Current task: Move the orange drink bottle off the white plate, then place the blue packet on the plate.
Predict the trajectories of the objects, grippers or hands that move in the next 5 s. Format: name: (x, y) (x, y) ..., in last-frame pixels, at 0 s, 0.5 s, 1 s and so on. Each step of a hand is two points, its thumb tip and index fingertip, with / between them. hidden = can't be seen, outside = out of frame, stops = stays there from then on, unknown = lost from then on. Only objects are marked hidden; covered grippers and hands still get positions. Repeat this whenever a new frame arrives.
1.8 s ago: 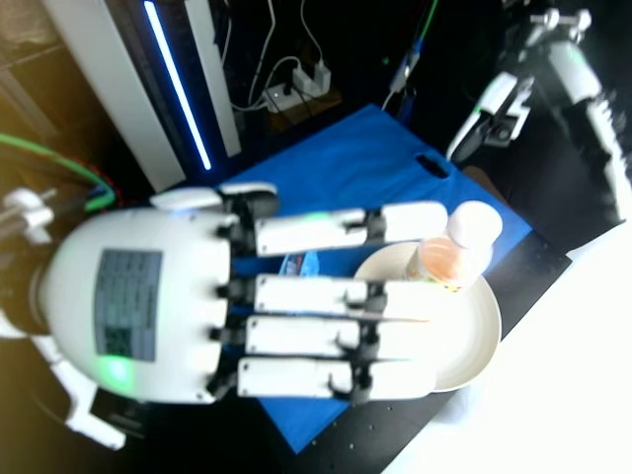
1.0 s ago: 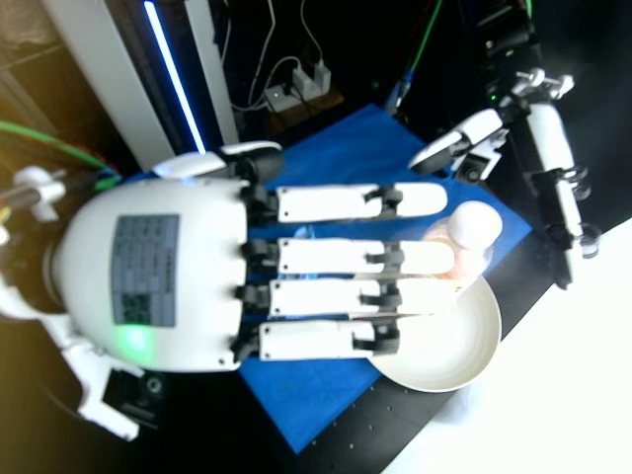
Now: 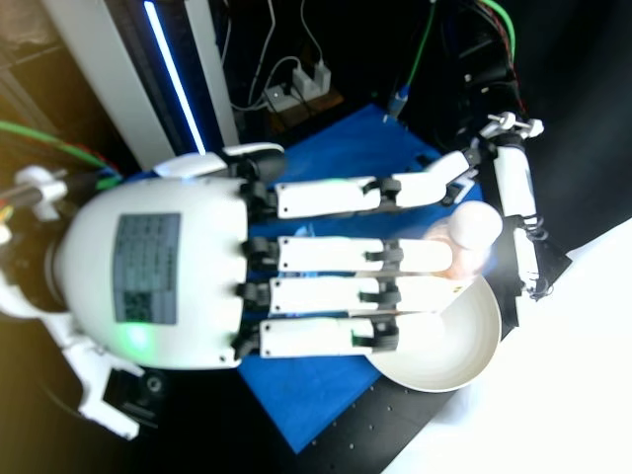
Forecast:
orange drink bottle with white cap: (450, 256) (441, 253) (434, 248) (416, 200) (397, 153) (380, 118) (380, 143) (380, 163) (383, 162) stops
left robot hand: (281, 162)/(443, 187) (281, 160)/(444, 188) (286, 160)/(447, 182) (286, 157)/(444, 176) (285, 154)/(441, 170) (284, 151)/(437, 170) (284, 151)/(437, 170) (282, 151)/(437, 172) (273, 154)/(426, 178) (256, 185)/(396, 219) (251, 231)/(370, 272)
right robot hand: (387, 213)/(517, 327) (386, 235)/(462, 321) (385, 231)/(442, 292) (376, 186)/(419, 241) (366, 140)/(395, 190) (357, 107)/(373, 153) (354, 128)/(373, 173) (353, 144)/(374, 189) (353, 136)/(396, 194) (362, 120)/(439, 193) (378, 111)/(469, 181)

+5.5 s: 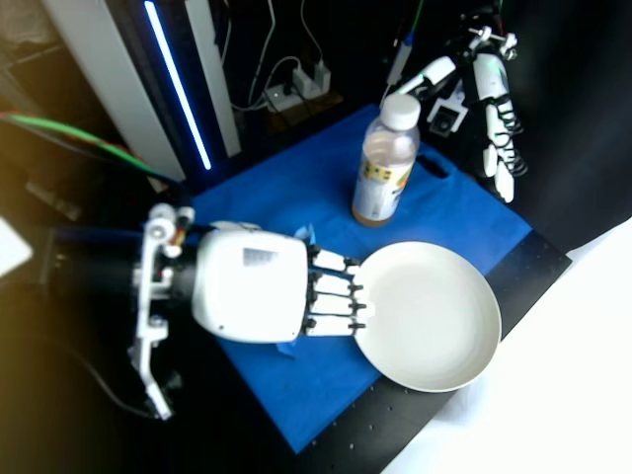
blue packet: (294, 290) (294, 290) (298, 289) (298, 280) (311, 270) (356, 278) (400, 287) (417, 287) (421, 290) (418, 297) (420, 297)
left robot hand: (269, 243)/(371, 274) (274, 248)/(351, 275) (283, 261)/(333, 277) (285, 262)/(319, 271) (297, 252)/(333, 261) (341, 259)/(379, 268) (384, 265)/(425, 275) (404, 268)/(442, 279) (409, 271)/(445, 283) (404, 271)/(455, 290) (401, 265)/(491, 299)
right robot hand: (387, 103)/(489, 174) (384, 101)/(492, 171) (385, 97)/(497, 169) (388, 96)/(500, 166) (389, 97)/(496, 164) (387, 94)/(488, 163) (385, 90)/(480, 163) (384, 83)/(477, 156) (381, 77)/(477, 148) (379, 77)/(477, 143) (381, 78)/(481, 143)

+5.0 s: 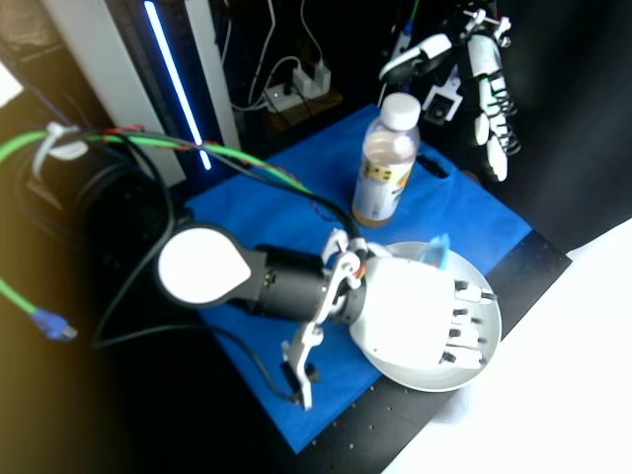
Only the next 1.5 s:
left robot hand: (401, 265)/(491, 299) (380, 203)/(514, 215) (358, 142)/(538, 130) (346, 105)/(552, 79)
right robot hand: (381, 78)/(481, 143) (393, 65)/(511, 129) (405, 51)/(541, 115) (413, 43)/(559, 107)

